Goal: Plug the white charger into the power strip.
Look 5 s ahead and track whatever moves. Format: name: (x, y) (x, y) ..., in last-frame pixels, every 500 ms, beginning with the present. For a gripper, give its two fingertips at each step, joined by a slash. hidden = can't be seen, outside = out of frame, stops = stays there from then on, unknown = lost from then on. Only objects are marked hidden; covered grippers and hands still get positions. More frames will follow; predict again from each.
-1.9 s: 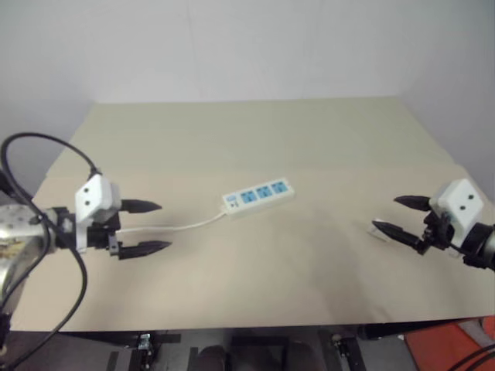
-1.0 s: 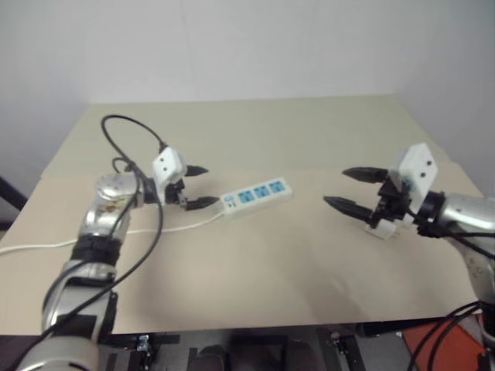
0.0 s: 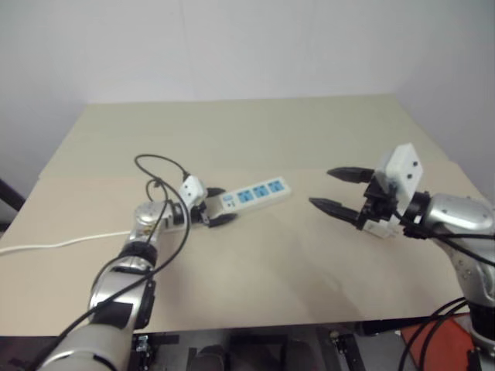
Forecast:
white power strip with blue sockets: (258, 197) (259, 196) (260, 196) (260, 196) (261, 212) (272, 247) (276, 248) (279, 242) stops
left gripper: (227, 191)/(237, 215) (228, 192)/(241, 215) (230, 192)/(244, 215) (229, 196)/(242, 217) (227, 206)/(238, 229) (237, 230)/(240, 260) (242, 232)/(245, 262) (245, 229)/(250, 258) (246, 229)/(250, 257) (244, 229)/(249, 257) (241, 229)/(247, 257)
right gripper: (326, 172)/(309, 199) (330, 174)/(312, 201) (333, 176)/(315, 203) (337, 176)/(318, 203) (339, 179)/(321, 205) (342, 186)/(324, 211) (379, 184)/(357, 207) (386, 186)/(371, 207) (379, 204)/(369, 223) (376, 213)/(367, 230) (375, 213)/(365, 229)

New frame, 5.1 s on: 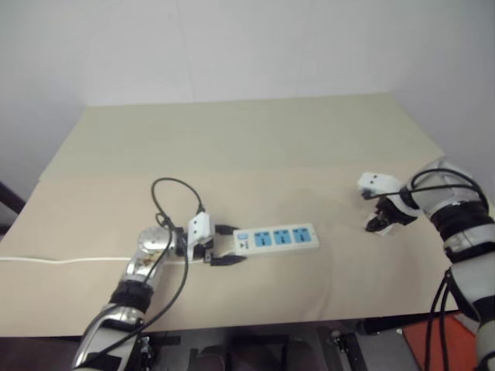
white power strip with blue sockets: (276, 240) (275, 239) (267, 234) (262, 234) (260, 234) (261, 238) (263, 241) (265, 243) (264, 243) (260, 244) (258, 244)
white charger: (378, 224) (329, 184) (268, 192) (247, 212) (238, 217) (241, 223) (245, 227) (250, 229) (251, 230) (247, 232) (245, 232)
left gripper: (241, 230)/(247, 257) (239, 227)/(244, 256) (233, 222)/(237, 250) (229, 222)/(234, 250) (226, 223)/(232, 251) (227, 226)/(232, 254) (229, 228)/(234, 258) (231, 230)/(235, 259) (230, 230)/(234, 260) (226, 231)/(231, 261) (224, 232)/(229, 262)
right gripper: (375, 213)/(365, 229) (326, 175)/(317, 188) (264, 183)/(255, 192) (243, 203)/(235, 212) (235, 207)/(227, 217) (238, 213)/(230, 225) (243, 216)/(235, 230) (247, 218)/(239, 234) (248, 220)/(241, 236) (246, 221)/(240, 238) (247, 221)/(242, 239)

